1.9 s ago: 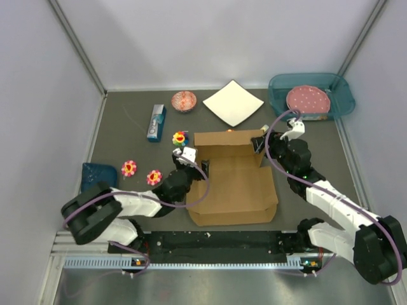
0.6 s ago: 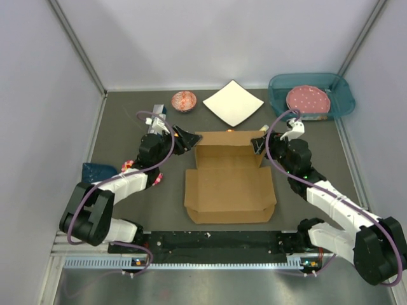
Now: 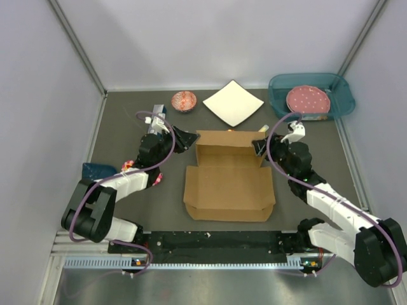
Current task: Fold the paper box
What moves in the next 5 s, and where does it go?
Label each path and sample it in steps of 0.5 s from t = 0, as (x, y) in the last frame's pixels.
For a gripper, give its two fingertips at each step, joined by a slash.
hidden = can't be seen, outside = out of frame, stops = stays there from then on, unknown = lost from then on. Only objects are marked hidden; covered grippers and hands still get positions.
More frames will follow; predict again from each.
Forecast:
robot's left gripper: (195, 136)/(199, 135) (197, 132)/(200, 132) (199, 131)/(202, 130) (200, 135)/(202, 135) (200, 138)/(202, 138) (200, 137)/(203, 136) (195, 139)/(203, 137) (180, 137)/(191, 133) (161, 162)/(173, 157) (157, 168)/(169, 162) (154, 169)/(166, 164)
robot's right gripper: (255, 141)/(266, 143) (257, 141)/(271, 144) (262, 141)/(269, 143) (263, 145)/(270, 148) (263, 147)/(269, 151) (264, 148)/(273, 154) (266, 148)/(280, 154) (255, 137)/(275, 134) (232, 159)/(243, 142) (231, 151)/(235, 139) (234, 138)/(234, 137)

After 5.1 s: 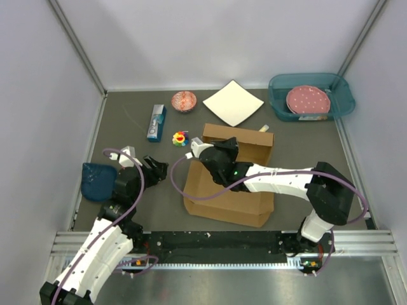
brown cardboard box: (230, 175) (219, 156) (213, 139) (228, 137) (240, 142) stops
robot's left gripper: (154, 169)/(166, 164) (153, 166)/(165, 161) (142, 148)/(155, 142) (135, 141)/(148, 136) (142, 153)/(154, 148) (146, 160)/(158, 155) (144, 170)/(158, 163) (152, 178)/(164, 170) (154, 173)/(161, 168) (159, 169)/(160, 168) (152, 174)/(164, 166)
robot's right gripper: (234, 138)/(234, 137) (237, 129)/(237, 129) (281, 100)/(281, 100) (279, 150)/(279, 150) (268, 176)/(268, 176) (256, 174)/(262, 190) (239, 171)/(257, 178) (238, 178)/(255, 176) stops

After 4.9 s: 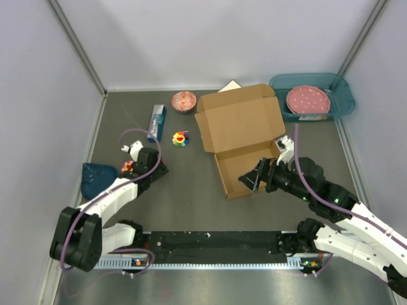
pink plush flower: hidden hidden hidden (158, 162) (158, 160) (158, 158) (158, 157) (159, 156) (158, 154) (156, 150) (197, 131)
robot's left gripper: (153, 174)/(163, 167) (153, 177)/(164, 170) (160, 171)/(161, 170) (160, 171)/(160, 171) (152, 164)/(164, 156) (154, 165)/(159, 161) (157, 163)/(157, 163) (154, 167)/(161, 163) (159, 164)/(159, 164) (155, 159)/(155, 159) (185, 139)/(185, 139)
robot's right gripper: (239, 177)/(255, 174) (240, 178)/(256, 176) (241, 178)/(257, 175) (241, 178)/(257, 175) (241, 178)/(257, 175) (241, 178)/(257, 175) (241, 178)/(257, 175) (241, 178)/(257, 175) (242, 178)/(258, 175) (242, 178)/(258, 175) (249, 170)/(266, 166)

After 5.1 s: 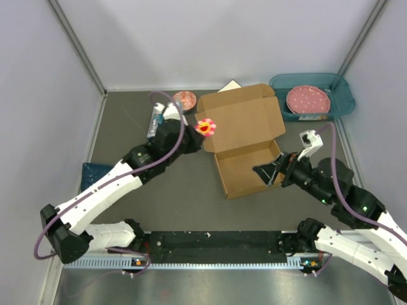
brown cardboard box: (242, 140) (242, 140) (242, 140) (242, 140) (245, 143) (248, 154) (228, 158) (220, 158) stops
pink plush flower: (205, 128) (232, 151) (240, 172) (240, 172) (239, 174) (230, 181) (213, 186) (208, 187) stops
robot's left gripper: (202, 137)/(202, 137) (240, 162)/(240, 162) (234, 160)/(246, 162) (204, 174)/(219, 175) (212, 168)/(223, 168) (208, 168)/(208, 168) (189, 175)/(189, 175) (176, 180)/(187, 181) (169, 165)/(186, 165) (148, 158)/(163, 152) (155, 150)/(169, 143)
robot's right gripper: (253, 166)/(271, 162) (264, 165)/(284, 162) (264, 165)/(285, 162) (263, 165)/(284, 162) (262, 168)/(282, 166) (261, 168)/(282, 166) (260, 167)/(284, 164) (264, 145)/(286, 147) (254, 134)/(274, 135) (250, 133)/(265, 133) (255, 132)/(257, 132)

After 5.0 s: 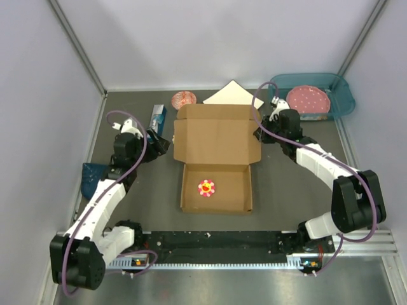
brown cardboard box: (218, 158) (218, 161) (220, 162) (220, 165) (222, 166) (224, 167) (224, 169) stops
pink plush flower: (206, 188) (210, 191) (215, 194) (215, 197) (213, 198) stops
robot's left gripper: (155, 149)/(169, 142) (160, 147)/(173, 141) (169, 140)/(179, 135) (180, 142)/(182, 142) (187, 142)/(187, 142) (190, 140)/(190, 140) (189, 143)/(189, 143) stops
robot's right gripper: (255, 133)/(257, 133) (255, 133)/(256, 133) (256, 133)/(256, 133) (255, 136)/(255, 136) (259, 141)/(259, 141) (261, 145)/(261, 145) (254, 147)/(262, 147) (253, 132)/(271, 130) (258, 156)/(277, 152) (259, 154)/(275, 151) (259, 151)/(263, 150)

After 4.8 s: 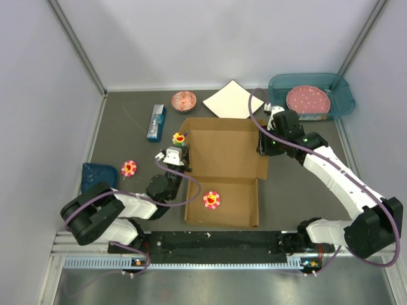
brown cardboard box: (225, 172) (223, 172) (225, 171) (226, 171) (227, 170) (228, 171) (227, 172) (226, 174) (225, 181) (225, 187) (225, 191)
robot's left gripper: (189, 144)/(189, 144) (187, 144)/(187, 144) (165, 131)/(181, 133) (172, 138)/(188, 145) (179, 145)/(190, 149) (187, 146)/(192, 148) (189, 148)/(189, 148) (189, 153)/(189, 153) (188, 161)/(188, 161) (188, 169)/(188, 169) (189, 174)/(189, 174)
robot's right gripper: (258, 150)/(265, 149) (260, 152)/(260, 152) (263, 153)/(263, 153) (264, 152)/(264, 152) (264, 151)/(264, 151) (263, 152)/(263, 152) (263, 151)/(263, 151) (261, 153)/(261, 153) (259, 158)/(259, 158) (258, 162)/(258, 162) (255, 175)/(255, 175)

